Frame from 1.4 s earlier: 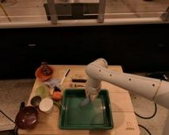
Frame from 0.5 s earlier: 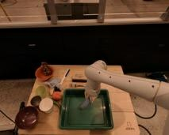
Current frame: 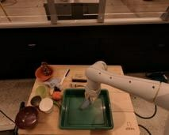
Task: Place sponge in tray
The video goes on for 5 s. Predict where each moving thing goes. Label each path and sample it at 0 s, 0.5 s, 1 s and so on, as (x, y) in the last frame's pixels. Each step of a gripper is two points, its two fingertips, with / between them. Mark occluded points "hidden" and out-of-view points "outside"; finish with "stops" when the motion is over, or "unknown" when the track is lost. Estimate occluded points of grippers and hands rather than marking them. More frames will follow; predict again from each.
blue sponge: (86, 104) (86, 105) (86, 105) (87, 105) (87, 105) (87, 105) (88, 105) stops

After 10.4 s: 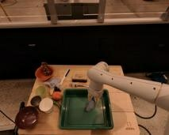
blue sponge: (91, 105) (91, 105) (91, 105) (91, 105) (91, 105) (91, 105) (94, 104) (96, 104) stops
robot's right gripper: (94, 104)/(92, 103) (95, 105)/(92, 103) (95, 105)/(92, 103) (95, 105)/(92, 103) (95, 105)/(92, 103) (99, 106)/(87, 101) (102, 106)/(84, 99) stops

